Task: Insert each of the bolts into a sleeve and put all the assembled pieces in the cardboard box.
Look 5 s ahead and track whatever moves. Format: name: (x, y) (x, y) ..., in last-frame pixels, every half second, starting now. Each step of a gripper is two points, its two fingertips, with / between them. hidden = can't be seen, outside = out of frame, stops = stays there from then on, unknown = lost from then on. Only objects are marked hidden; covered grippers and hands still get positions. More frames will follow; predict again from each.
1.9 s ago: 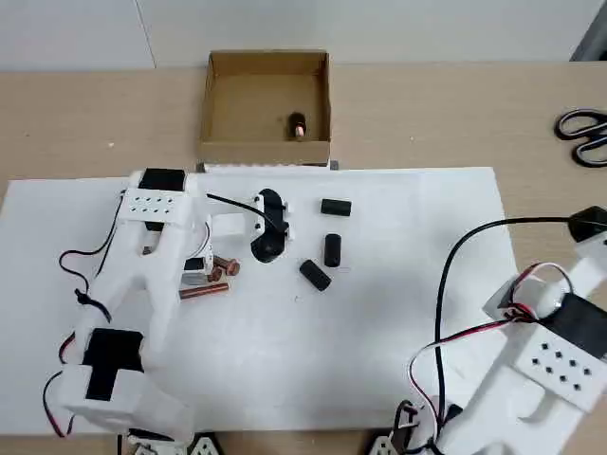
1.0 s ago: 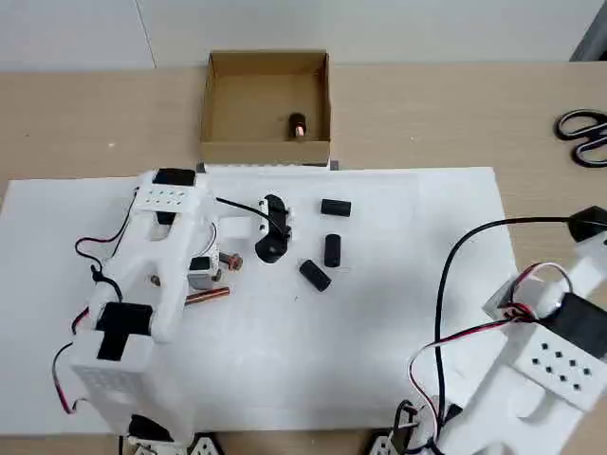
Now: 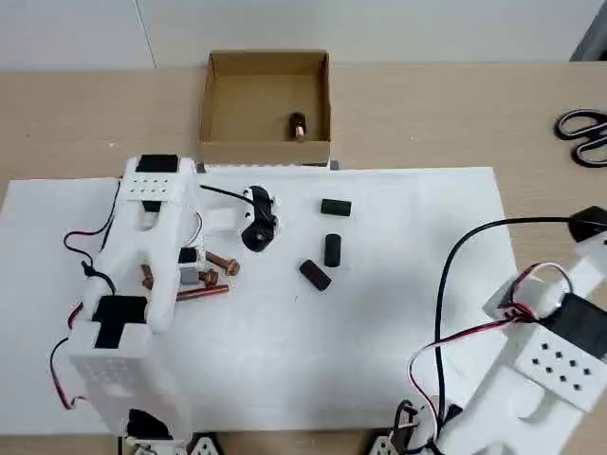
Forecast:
copper bolt: (188, 276) (191, 273) (194, 271) (209, 236) (203, 197) (170, 168) (171, 222) (191, 254) (244, 263) (259, 269) (263, 275)
black sleeve: hidden hidden hidden (516, 287) (495, 288) hidden hidden hidden (282, 318) hidden hidden
left gripper: (191, 283)/(191, 264) (196, 281)/(196, 265) (202, 279)/(202, 266) (214, 248)/(213, 235) (218, 200)/(209, 191) (182, 160)/(165, 161) (170, 200)/(153, 209) (191, 237)/(174, 248) (248, 246)/(230, 254) (264, 253)/(246, 259) (269, 260)/(251, 265)
right gripper: (487, 307)/(504, 319) (487, 307)/(504, 319) (487, 307)/(504, 319) (499, 286)/(522, 300) (481, 289)/(506, 293) (432, 292)/(457, 286) (383, 288)/(405, 278) (314, 305)/(332, 290) (283, 321)/(300, 305) stops

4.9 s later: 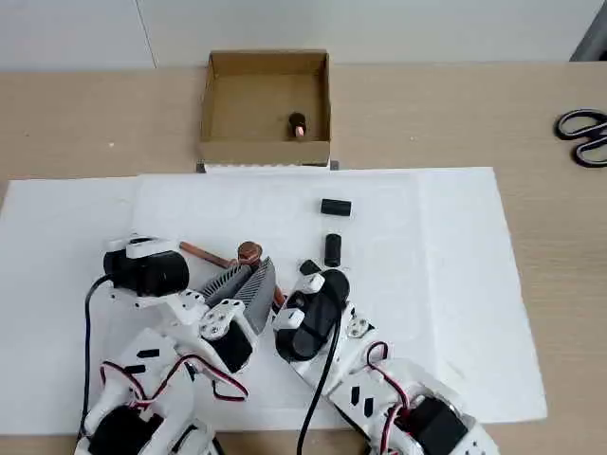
copper bolt: (263, 272) (267, 285) (280, 300) (289, 306) (296, 310) (297, 309) (337, 274) hidden hidden hidden hidden
left gripper: (268, 257)/(250, 263) (273, 272)/(255, 277) (286, 290)/(266, 290) (289, 298)/(262, 286) (291, 306)/(259, 287) (225, 264)/(214, 263) (188, 256)/(178, 256) (195, 260)/(185, 259) (202, 265)/(193, 263) (208, 268)/(198, 265) (208, 268)/(198, 265)
right gripper: (284, 317)/(301, 300) (282, 318)/(299, 302) (284, 318)/(301, 302) (288, 319)/(305, 303) (291, 319)/(308, 303) (291, 318)/(308, 302) (328, 287)/(347, 274) (310, 219)/(329, 208) (292, 152)/(311, 141) (277, 100)/(296, 91) (277, 113)/(297, 104)

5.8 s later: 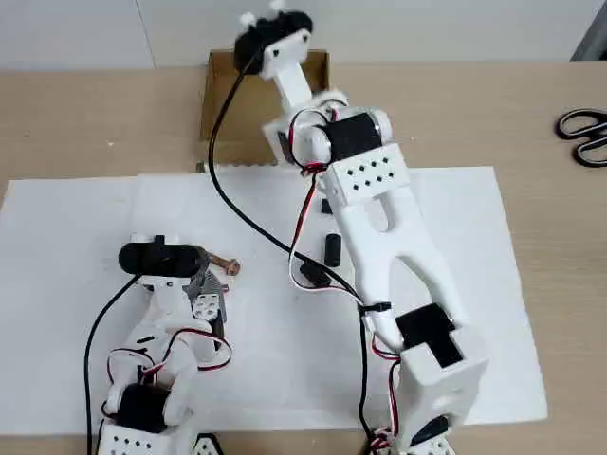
black sleeve: (333, 250) (333, 250) (333, 250) (333, 250) (333, 250) (336, 249) (326, 246) (348, 254) hidden hidden hidden
left gripper: (208, 268)/(198, 265) (208, 268)/(198, 265) (208, 268)/(198, 265) (208, 268)/(198, 265) (208, 268)/(198, 265) (208, 268)/(198, 265) (208, 268)/(199, 265) (212, 268)/(202, 265) (203, 256)/(192, 253) (203, 254)/(192, 249) (210, 264)/(201, 255)
right gripper: (277, 133)/(299, 124) (283, 169)/(308, 159) (289, 204)/(316, 195) (296, 236)/(327, 226) (308, 243)/(342, 235) (321, 244)/(347, 239) (314, 241)/(337, 238) (336, 247)/(359, 244) (393, 277)/(416, 279) (438, 301)/(460, 306) (450, 305)/(472, 311)

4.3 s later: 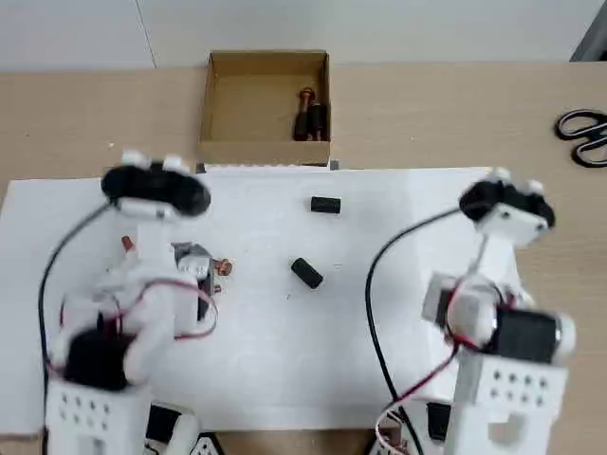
left gripper: (196, 246)/(184, 244) (214, 265)/(204, 258) (193, 256)/(189, 245) (191, 263)/(191, 252) (199, 268)/(199, 256) (205, 259)/(205, 249) (203, 246)/(203, 235) (201, 258)/(202, 236) (205, 272)/(205, 248) (208, 279)/(208, 258) (209, 267)/(209, 256)
right gripper: (432, 299)/(453, 304) (447, 304)/(469, 310) stops

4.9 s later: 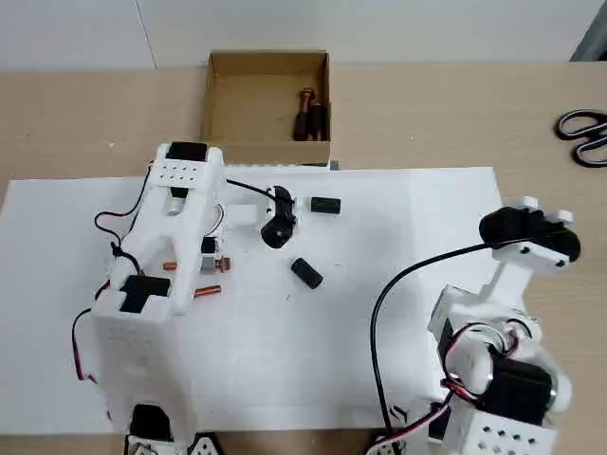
copper bolt: (197, 264) (199, 244) hidden hidden (152, 232) (159, 240) (190, 252) (222, 260) (239, 260) (256, 260) (270, 266)
black sleeve: hidden hidden hidden (406, 300) (396, 289) hidden hidden hidden hidden hidden (305, 307)
left gripper: (209, 271)/(209, 260) (209, 250)/(209, 239) (192, 227)/(186, 220) (175, 204)/(164, 200) (161, 204)/(143, 208) (160, 220)/(140, 230) (189, 232)/(170, 243) (223, 239)/(205, 248) (242, 240)/(223, 248) (261, 241)/(241, 248) (276, 248)/(256, 253)
right gripper: (446, 303)/(469, 309) (446, 303)/(469, 309) (422, 303)/(447, 302) (398, 303)/(425, 296) (379, 291)/(408, 283) (343, 293)/(368, 281) (311, 314)/(332, 298) (298, 326)/(318, 310) (295, 319)/(317, 305) (292, 312)/(316, 300) (291, 309)/(316, 297)

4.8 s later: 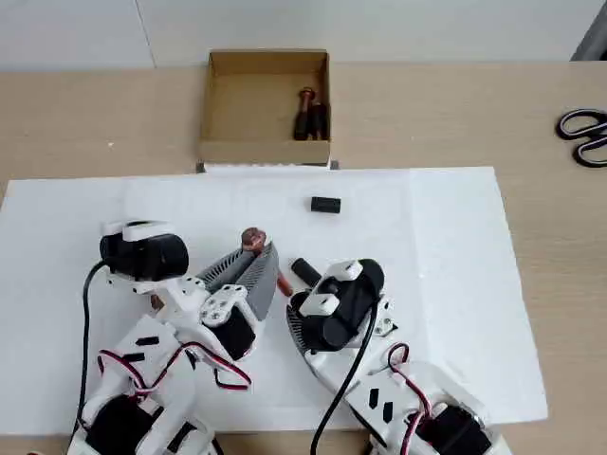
copper bolt: (267, 261) (276, 274) (286, 288) (295, 299) (300, 303) (310, 304) (326, 293) (348, 278) (352, 179) (320, 83) (296, 66)
black sleeve: (304, 307) (305, 308) (305, 308) (305, 309) (305, 309) (312, 308) (330, 299) (351, 284) (356, 191) (324, 95) (303, 59)
left gripper: (272, 242)/(252, 247) (283, 259)/(262, 262) (293, 276)/(273, 276) (303, 289)/(281, 288) (309, 300)/(285, 290) (303, 300)/(275, 282) (254, 272)/(230, 267) (170, 264)/(159, 264) (175, 267)/(164, 266) stops
right gripper: (290, 308)/(316, 297) (292, 311)/(316, 298) (294, 314)/(317, 299) (295, 317)/(318, 300) (297, 316)/(319, 299) (299, 308)/(324, 296) (309, 290)/(338, 285) (330, 275)/(359, 271) (334, 182)/(365, 179) (304, 91)/(333, 86) (281, 66)/(306, 61)

